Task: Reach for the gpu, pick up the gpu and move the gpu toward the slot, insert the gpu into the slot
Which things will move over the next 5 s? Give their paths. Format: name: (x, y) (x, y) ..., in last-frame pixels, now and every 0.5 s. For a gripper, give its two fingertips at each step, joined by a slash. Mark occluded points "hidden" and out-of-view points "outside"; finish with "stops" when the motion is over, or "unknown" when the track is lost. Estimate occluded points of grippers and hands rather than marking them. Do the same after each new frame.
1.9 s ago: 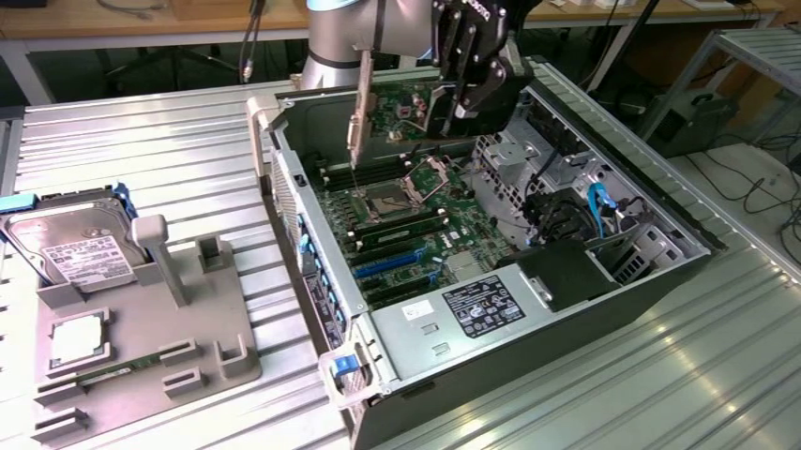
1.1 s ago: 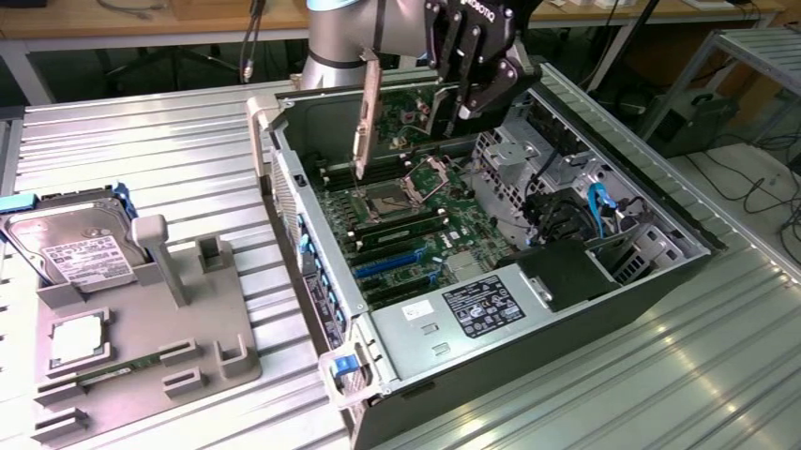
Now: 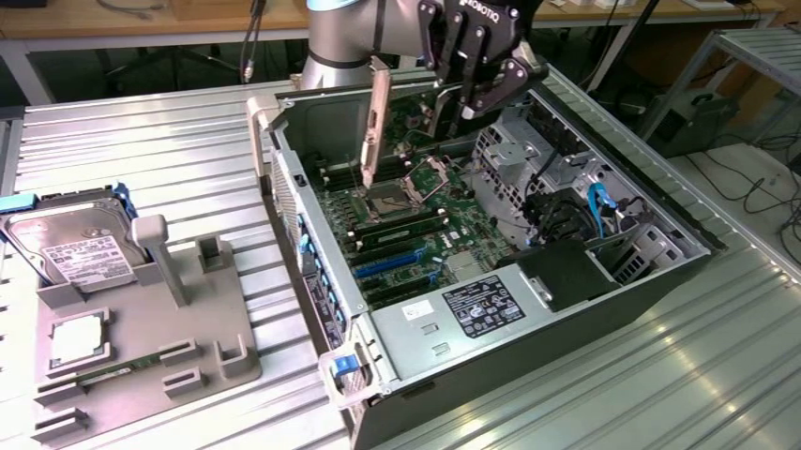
green graphics card: (432, 115) (433, 116) (434, 118) (435, 119) (433, 121) (430, 122) (427, 125) (426, 129) (424, 133) (423, 137) (421, 143)
gripper: (443, 123)/(455, 133) (443, 123)/(456, 133) (443, 123)/(457, 133) (443, 124)/(457, 133) (442, 125)/(456, 135) (442, 127)/(454, 137) (441, 130)/(452, 141) (441, 132)/(452, 143) (441, 133)/(452, 144) (440, 137)/(451, 148) (437, 146)/(448, 156)

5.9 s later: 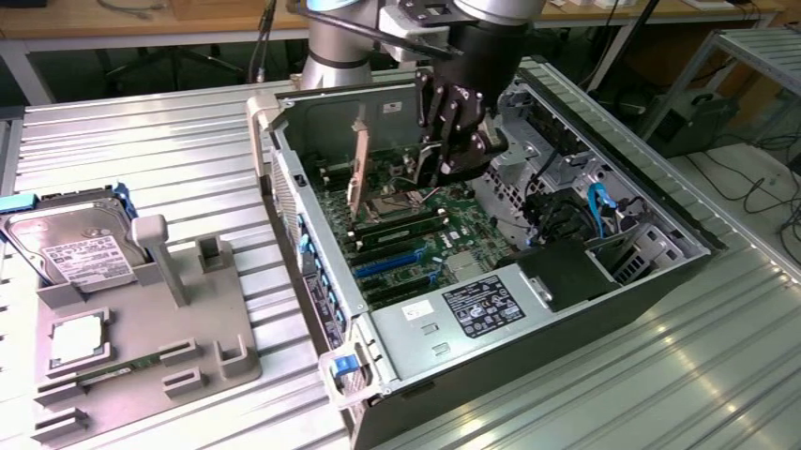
green graphics card: (413, 169) (411, 174) (411, 179) (412, 182) (412, 187) (410, 191) (408, 199) (406, 204) (404, 210) (402, 216) (399, 222)
gripper: (431, 171)/(439, 182) (429, 177)/(436, 188) (427, 182)/(434, 193) (427, 184)/(433, 195) (427, 187)/(434, 198) (424, 193)/(431, 204) (422, 199)/(430, 210) (419, 205)/(427, 216) (417, 210)/(424, 220) (415, 216)/(422, 227) (410, 222)/(417, 233)

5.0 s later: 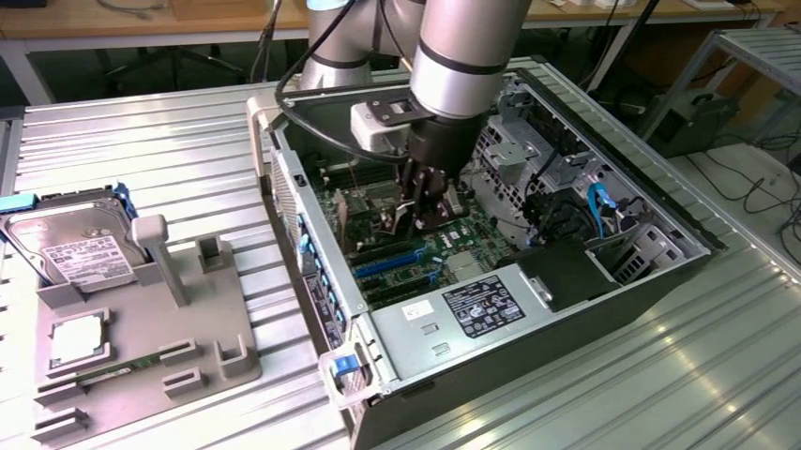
green graphics card: (399, 222) (398, 227) (396, 232) (394, 236) (393, 239) (391, 239) (389, 240) (388, 241) (388, 243) stops
gripper: (410, 222)/(417, 233) (407, 227)/(414, 238) (405, 231)/(412, 242) (402, 237)/(408, 248) (400, 241)/(406, 252) (400, 242)/(406, 253) (398, 243)/(404, 254) (397, 245)/(403, 255) stops

